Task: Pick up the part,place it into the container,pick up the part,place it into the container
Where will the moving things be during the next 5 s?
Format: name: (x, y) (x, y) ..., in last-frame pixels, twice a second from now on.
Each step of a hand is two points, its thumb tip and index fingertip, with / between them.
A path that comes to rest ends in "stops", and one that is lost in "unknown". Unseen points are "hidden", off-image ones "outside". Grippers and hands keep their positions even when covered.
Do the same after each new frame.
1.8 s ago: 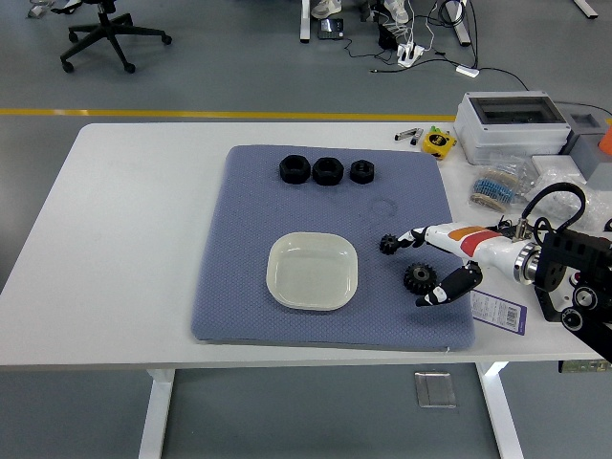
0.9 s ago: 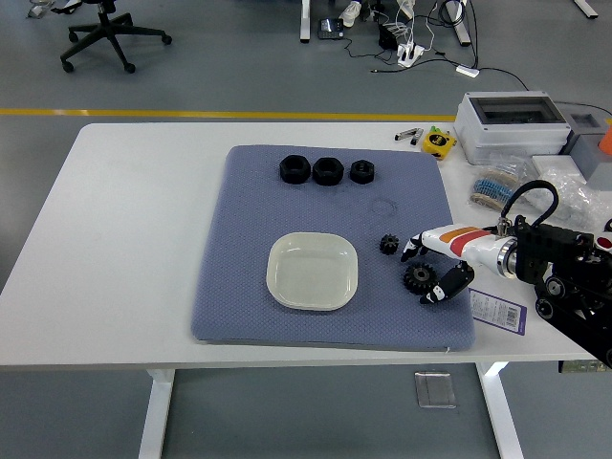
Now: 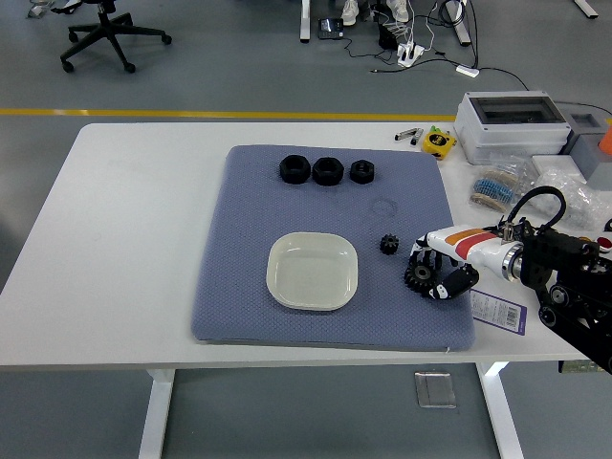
large black gear: (421, 276) (395, 262) (346, 264) (326, 272) (325, 277) stops
five-fingered robot hand: (424, 294)/(410, 263) (399, 281)/(382, 249) (352, 282)/(335, 251) (331, 280)/(303, 231) (359, 267)/(339, 214) (385, 262)/(381, 223) (391, 259)/(393, 229) (392, 258)/(392, 234) (390, 259)/(392, 239) (386, 255)/(392, 237) (384, 250)/(393, 235)

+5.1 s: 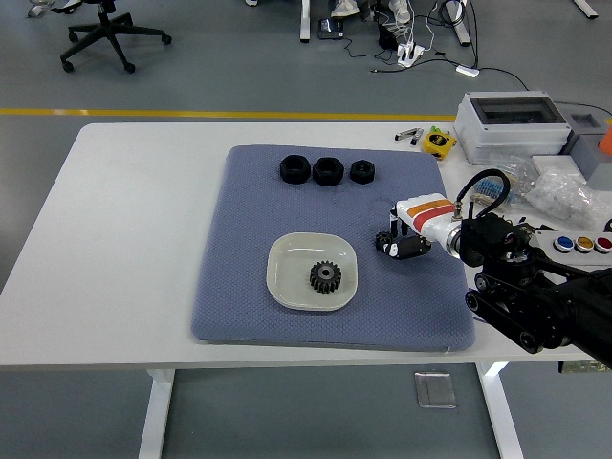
small black gear: (384, 241) (386, 244) (385, 244) (385, 244) (385, 246) (386, 244) (382, 235) (353, 240) (323, 265) (326, 272) (326, 273)
five-fingered robot hand: (384, 249)/(394, 235) (385, 255)/(394, 237) (382, 255)/(392, 237) (379, 255)/(390, 238) (377, 256)/(388, 240) (377, 253)/(390, 239) (371, 244)/(387, 229) (343, 250)/(357, 233) (314, 278)/(326, 257) (318, 291)/(326, 263) (322, 283)/(325, 253)

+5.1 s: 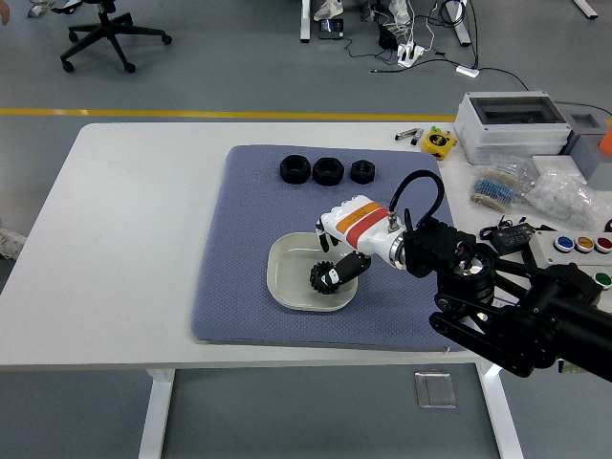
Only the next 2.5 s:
five-fingered robot hand: (322, 280)/(325, 251) (304, 241)/(318, 206) (335, 202)/(333, 149) (444, 177)/(405, 162) (513, 184)/(473, 178) (523, 187)/(492, 187)

